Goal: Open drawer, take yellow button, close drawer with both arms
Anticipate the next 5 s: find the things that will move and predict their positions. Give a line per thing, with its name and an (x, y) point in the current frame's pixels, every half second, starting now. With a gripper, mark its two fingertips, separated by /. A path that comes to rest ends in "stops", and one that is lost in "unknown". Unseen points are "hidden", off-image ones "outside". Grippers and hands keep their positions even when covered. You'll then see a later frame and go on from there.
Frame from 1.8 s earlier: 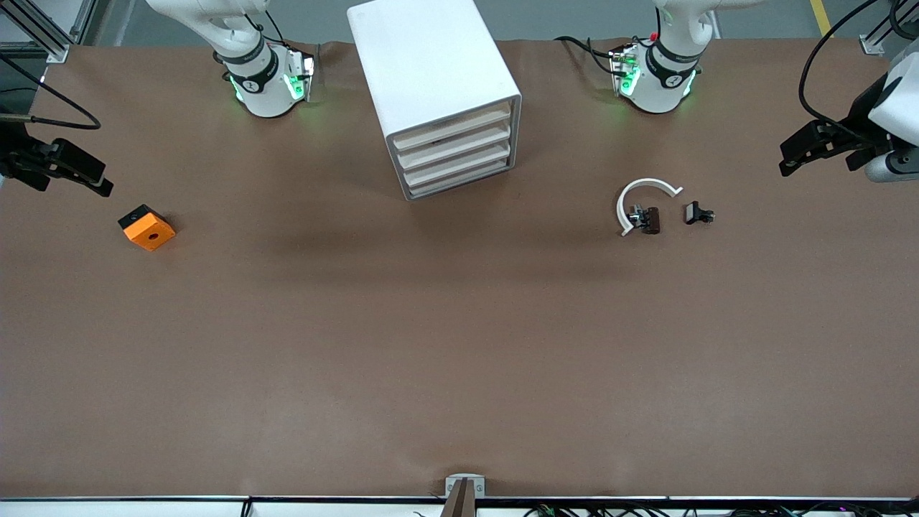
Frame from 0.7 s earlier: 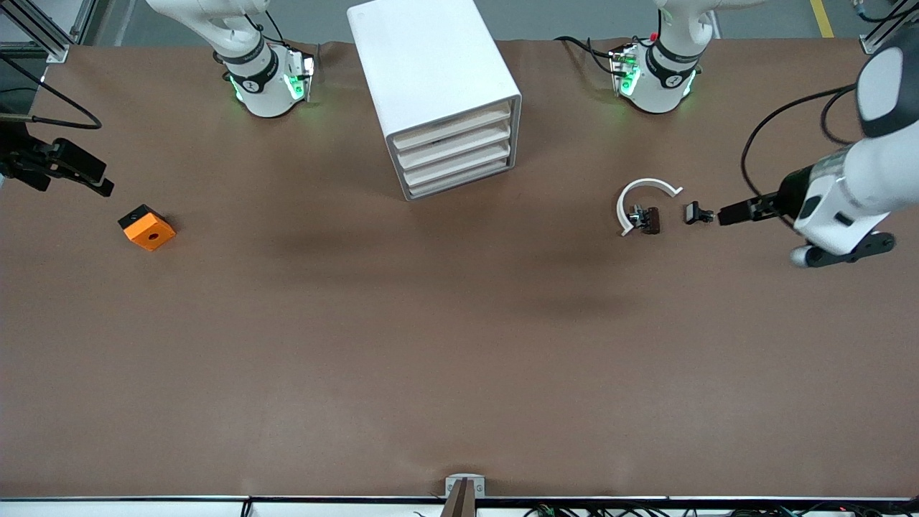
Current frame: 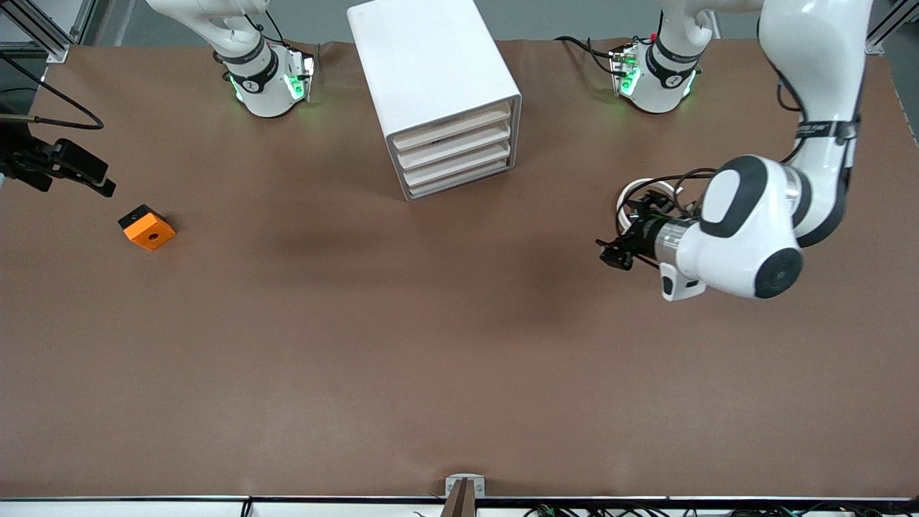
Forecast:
white top drawer: (435, 69) (435, 69) (435, 69) (435, 69) (435, 69) (436, 70) (441, 84) (448, 105) (456, 126) stops
yellow button with black body: hidden hidden hidden hidden hidden hidden (452, 122) (460, 141) (467, 160) stops
robot's left gripper: (600, 242)/(626, 205) (545, 233)/(548, 193) (491, 204)/(491, 168) (470, 165)/(467, 134) (457, 140)/(454, 116) (454, 128)/(453, 120) (463, 143)/(462, 138) (478, 182)/(478, 177) (490, 215)/(489, 191) (527, 257)/(526, 220) (577, 278)/(580, 234)
robot's right gripper: (51, 186)/(110, 191) (52, 186)/(111, 191) (52, 186)/(111, 191) (52, 186)/(111, 191) (56, 187)/(115, 191) (68, 191)/(126, 194) (132, 203)/(188, 208) (263, 164)/(312, 183) (377, 166)/(412, 197) (424, 181)/(451, 215) (436, 173)/(463, 206)

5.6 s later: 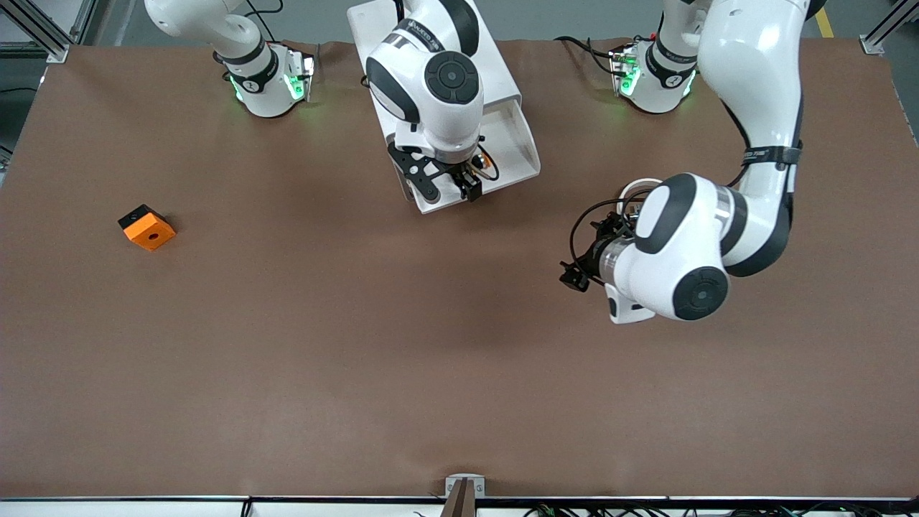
white top drawer: (458, 132) (458, 132) (458, 132) (458, 132) (458, 132) (451, 114) (442, 90) (435, 70) stops
yellow button with black body: (470, 165) (471, 166) (472, 166) (422, 167) (356, 170) (243, 208) (201, 242) (186, 268) (191, 274) (200, 279) (200, 279)
robot's left gripper: (565, 263)/(592, 227) (550, 246)/(585, 219) (533, 240)/(570, 217) (510, 228)/(547, 210) (493, 214)/(531, 199) (468, 181)/(507, 171) (455, 158)/(493, 152) (446, 145)/(485, 141) (447, 153)/(486, 147) (493, 220)/(532, 205) (574, 268)/(615, 247)
robot's right gripper: (437, 161)/(464, 193) (448, 158)/(470, 184) (454, 166)/(466, 179) (433, 168)/(445, 183) (338, 180)/(356, 192) (227, 220)/(248, 225) (187, 258)/(206, 258) (169, 280)/(187, 279) (178, 286)/(196, 284) (187, 289)/(203, 287) (158, 293)/(198, 289)

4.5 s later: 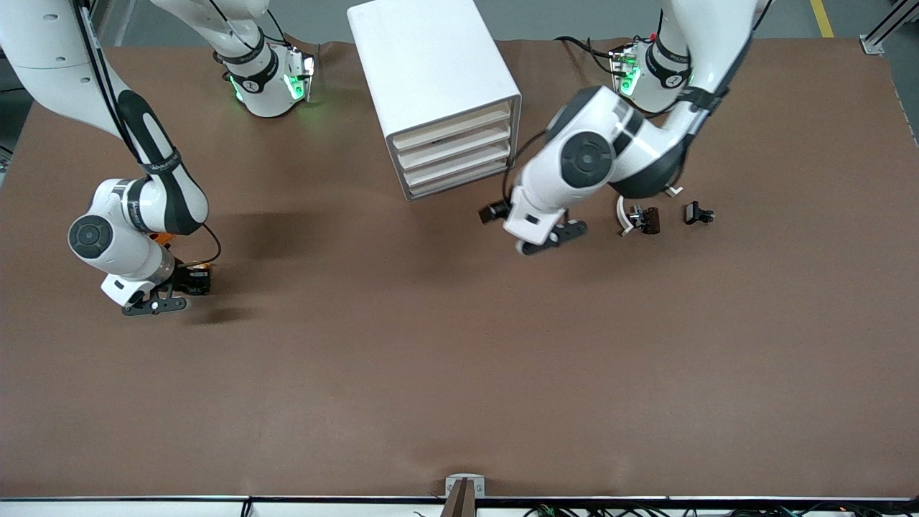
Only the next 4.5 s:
robot's left gripper: (489, 216)/(528, 201) (569, 266)/(610, 246) (671, 274)/(715, 253) (718, 251)/(767, 233) (797, 210)/(858, 199) (808, 170)/(873, 164) stops
robot's right gripper: (187, 289)/(203, 287) (160, 294)/(200, 289) (131, 280)/(177, 277) (117, 246)/(166, 245) (111, 213)/(162, 212) (108, 191)/(162, 193) (70, 179)/(129, 181) (42, 166)/(103, 168) stops

